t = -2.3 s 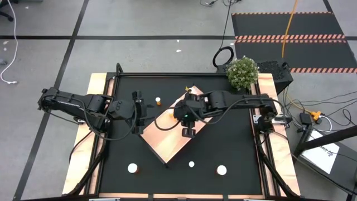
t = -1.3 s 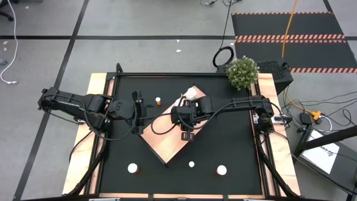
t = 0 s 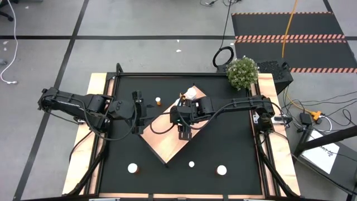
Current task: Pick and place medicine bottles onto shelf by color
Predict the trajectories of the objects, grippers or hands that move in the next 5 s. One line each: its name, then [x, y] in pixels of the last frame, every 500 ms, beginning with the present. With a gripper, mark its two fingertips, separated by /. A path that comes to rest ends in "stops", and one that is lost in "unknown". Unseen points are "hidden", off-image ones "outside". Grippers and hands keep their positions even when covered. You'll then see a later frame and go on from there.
left gripper: [155, 106]/[155, 118] [155, 106]/[155, 118] [155, 106]/[155, 118] [154, 106]/[155, 117] [153, 105]/[153, 116] [152, 102]/[153, 114] [150, 103]/[151, 114] [149, 101]/[149, 112] [150, 93]/[149, 103] [151, 90]/[147, 100] [154, 90]/[149, 99]
right gripper: [178, 117]/[179, 129] [181, 118]/[180, 131] [194, 128]/[192, 140] [203, 124]/[202, 136] [202, 119]/[201, 132] [201, 117]/[200, 128] [200, 118]/[199, 127] [199, 119]/[198, 129] [198, 118]/[197, 127] [198, 116]/[196, 125] [196, 115]/[194, 124]

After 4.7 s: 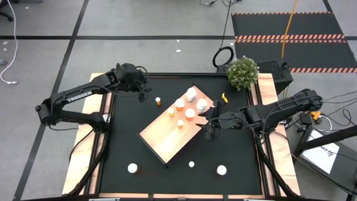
left gripper: [151, 89]/[146, 98] [155, 91]/[150, 99] [156, 93]/[151, 102] [157, 95]/[151, 104] [157, 94]/[151, 103] [160, 98]/[153, 106] [162, 99]/[155, 107] [163, 99]/[156, 107] [164, 99]/[157, 107] [163, 99]/[157, 106] [161, 99]/[156, 103]
right gripper: [197, 115]/[195, 124] [194, 114]/[192, 123] [191, 105]/[188, 114] [191, 99]/[187, 108] [192, 113]/[189, 122] stops

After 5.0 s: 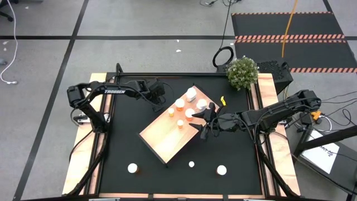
small orange medicine bottle: hidden hidden hidden [149, 103] [151, 110] [159, 117] hidden hidden hidden hidden hidden
left gripper: [161, 99]/[156, 103] [160, 99]/[155, 103] [156, 98]/[151, 103] [151, 101]/[146, 105] [153, 107]/[149, 111] [160, 114]/[157, 119] [165, 117]/[162, 122] stops

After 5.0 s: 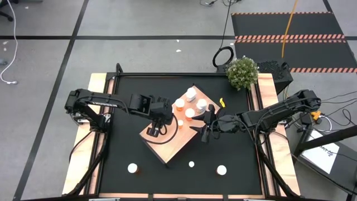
left gripper: [166, 116]/[162, 123] [167, 114]/[162, 125] [160, 111]/[158, 121] [148, 115]/[147, 128] [144, 132]/[142, 145] [142, 141]/[140, 154] stops
right gripper: [191, 118]/[189, 126] [191, 118]/[189, 126] [191, 121]/[189, 130] [195, 128]/[193, 138] [197, 147]/[196, 158] [189, 156]/[188, 167] [188, 160]/[187, 171] [188, 160]/[186, 170] [188, 160]/[187, 170] [189, 160]/[188, 170] [190, 161]/[189, 168]

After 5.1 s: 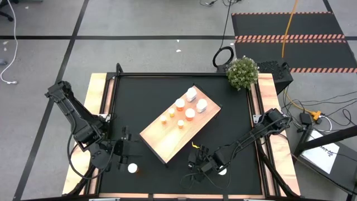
small orange medicine bottle: [191, 164] [191, 164] [190, 164] [188, 163] [185, 157] [183, 146] [176, 133] [171, 125] [167, 120] [170, 125] [172, 130]
right gripper: [190, 161]/[190, 167] [190, 161]/[190, 167] [189, 161]/[189, 167] [188, 160]/[188, 166] [186, 153]/[185, 159] [184, 143]/[183, 149] [178, 130]/[176, 136] [173, 122]/[171, 128] [169, 117]/[167, 123] [171, 122]/[169, 128] [174, 127]/[172, 133]

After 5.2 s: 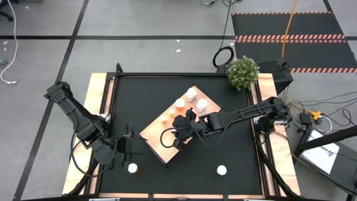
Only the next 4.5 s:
left gripper: [148, 140]/[145, 154] [148, 140]/[145, 154] [148, 140]/[145, 154] [148, 140]/[145, 154] [148, 140]/[145, 154] [148, 140]/[145, 154] [147, 140]/[145, 154] [145, 144]/[142, 158] [141, 150]/[137, 163] [138, 155]/[134, 168]
right gripper: [175, 129]/[172, 135] [175, 129]/[172, 135] [175, 129]/[172, 135] [175, 130]/[173, 137] [177, 133]/[175, 141] [179, 136]/[177, 145] [192, 146]/[190, 157] [200, 156]/[199, 167] [200, 162]/[200, 173] [201, 167]/[200, 177]

